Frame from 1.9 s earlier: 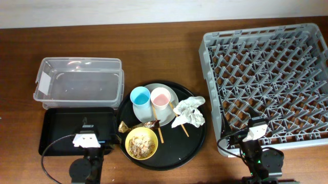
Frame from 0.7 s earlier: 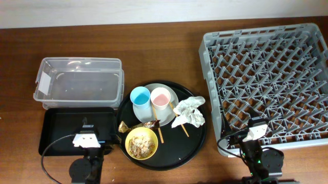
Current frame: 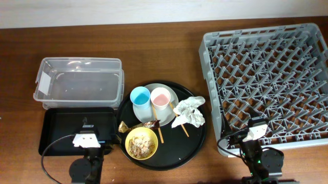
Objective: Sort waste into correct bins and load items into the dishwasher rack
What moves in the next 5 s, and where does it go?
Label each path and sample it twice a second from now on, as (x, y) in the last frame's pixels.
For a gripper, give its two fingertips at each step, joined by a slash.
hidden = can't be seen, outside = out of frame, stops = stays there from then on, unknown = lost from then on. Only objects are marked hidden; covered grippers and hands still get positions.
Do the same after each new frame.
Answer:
robot's left gripper: (86, 118)/(113, 117) (92, 118)/(118, 119) (89, 116)/(118, 119) (120, 116)/(142, 116) (184, 105)/(199, 122) (189, 104)/(202, 125) (190, 108)/(201, 126) (194, 114)/(194, 114) (197, 92)/(197, 92) (110, 66)/(110, 66) (75, 80)/(99, 74)

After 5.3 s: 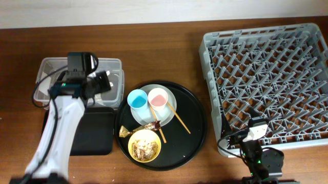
robot's left gripper: (90, 86)/(106, 81) (143, 139)/(155, 141) (155, 153)/(161, 155) (155, 146)/(161, 147) (156, 146)/(162, 147) (153, 136)/(167, 140) (156, 122)/(168, 127) (153, 122)/(162, 126) (156, 124)/(156, 124) (146, 109)/(146, 109) (85, 73)/(85, 73)

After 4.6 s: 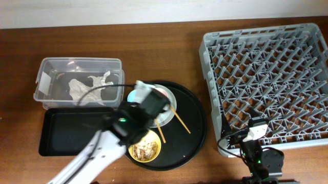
yellow bowl: (145, 146) (145, 146) (145, 146) (145, 146) (145, 146) (145, 146) (144, 144) (143, 141) (107, 124) (80, 120) (73, 120)
food scraps: (145, 149) (145, 149) (145, 149) (145, 149) hidden hidden hidden hidden hidden (71, 125) (72, 129)
robot's left gripper: (137, 104)/(137, 104) (74, 68)/(74, 68) (64, 72)/(83, 62) (109, 103)/(124, 100) (150, 145)/(158, 148) (154, 143)/(163, 147) (158, 146)/(160, 147) (158, 145)/(158, 145) (127, 117)/(127, 117) (81, 113)/(81, 113) (67, 115)/(67, 115)

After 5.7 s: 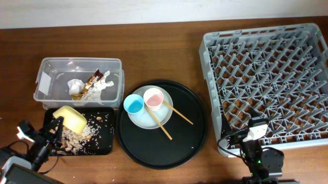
yellow bowl: (70, 120) (69, 118) (82, 128) (90, 134) (91, 134) (91, 134) (91, 134) (89, 131) (85, 127) (84, 126) (83, 126)
robot's left gripper: (63, 118)/(63, 118) (61, 115)/(61, 115) (77, 99)/(77, 99) (103, 115)/(105, 114) (73, 137)/(87, 128) (69, 141)/(81, 130) (73, 144)/(80, 137) (77, 144)/(79, 141) (66, 134)/(67, 133) (71, 124)/(77, 120) (95, 122)/(108, 119)

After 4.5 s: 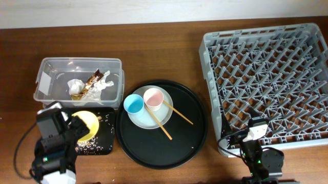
yellow bowl: (84, 126) (83, 126) (83, 126) (83, 127) (78, 122) hidden (39, 83) (69, 96) (123, 122) (170, 142) (171, 139)
wooden chopstick: (158, 122) (158, 122) (158, 122) (158, 122) (158, 122) (158, 122) (158, 122) (158, 122) (158, 122) (160, 121) (163, 118)
robot's left gripper: (71, 124)/(77, 120) (95, 122)/(108, 119) (95, 128)/(104, 126) (98, 127)/(98, 127) (89, 114)/(89, 114) (72, 99)/(72, 99) (58, 86)/(58, 86) (69, 85)/(69, 85) (133, 120)/(133, 120) (158, 135)/(167, 138) (132, 105)/(142, 104)

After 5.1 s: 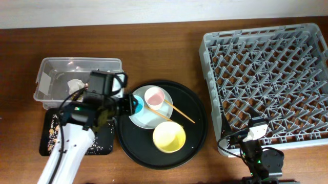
wooden chopstick: (179, 110) (179, 110) (179, 110) (179, 110) (179, 111) (183, 109) (202, 99) (221, 88) (232, 82) stops
robot's left gripper: (127, 103)/(136, 102) (116, 104)/(126, 103) (78, 105)/(89, 97) (57, 119)/(76, 98) stops
robot's right gripper: (223, 114)/(249, 109) (220, 123)/(242, 118) (216, 92)/(236, 91) (184, 117)/(191, 110) (179, 116)/(186, 109) (187, 122)/(187, 122) (186, 97)/(186, 97) (239, 82)/(240, 82) (223, 90)/(234, 90) (192, 119)/(200, 117) (173, 148)/(180, 143)

